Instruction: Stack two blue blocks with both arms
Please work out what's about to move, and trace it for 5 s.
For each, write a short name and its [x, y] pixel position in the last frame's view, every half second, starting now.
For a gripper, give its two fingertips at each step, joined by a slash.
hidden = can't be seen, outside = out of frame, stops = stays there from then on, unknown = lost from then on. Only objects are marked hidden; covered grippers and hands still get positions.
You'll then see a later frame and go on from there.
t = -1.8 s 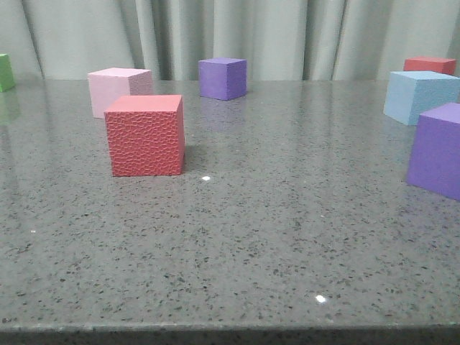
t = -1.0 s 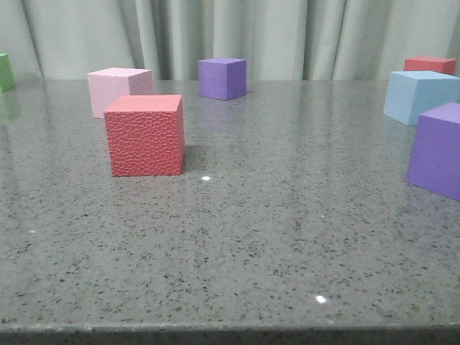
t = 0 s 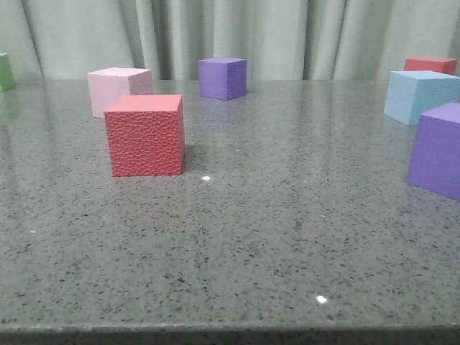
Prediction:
light blue block: [423, 97] [423, 97] [423, 97] [423, 97] [423, 97] [423, 97] [423, 97] [423, 95] [365, 60] [262, 44] [207, 83]
robot's right gripper: outside outside outside outside outside [401, 57]/[446, 61] [395, 78]/[437, 81] [396, 84]/[433, 87] [359, 38]/[396, 44] [227, 11]/[264, 25] [187, 62]/[222, 75]

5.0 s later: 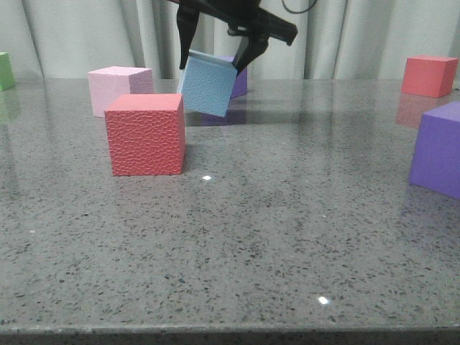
light blue block: [207, 83] [198, 99] stops
light blue block: hidden hidden hidden hidden hidden hidden hidden [20, 0] [144, 0] [190, 25] [193, 40]
robot's left gripper: outside outside outside outside outside outside outside outside outside [166, 1]/outside [167, 24]/[200, 11]
robot's right gripper: [187, 62]/[222, 75] [178, 67]/[222, 84] outside/[234, 20] outside outside outside outside outside outside outside outside

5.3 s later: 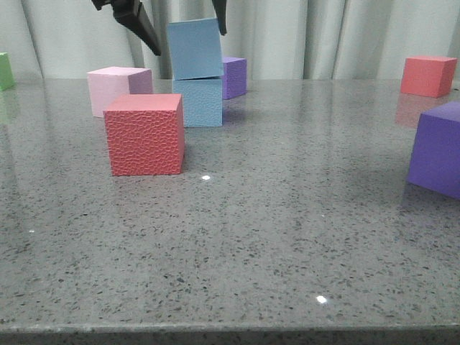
robot's left gripper: [160, 26]/[205, 9] outside outside outside outside outside outside outside outside outside outside

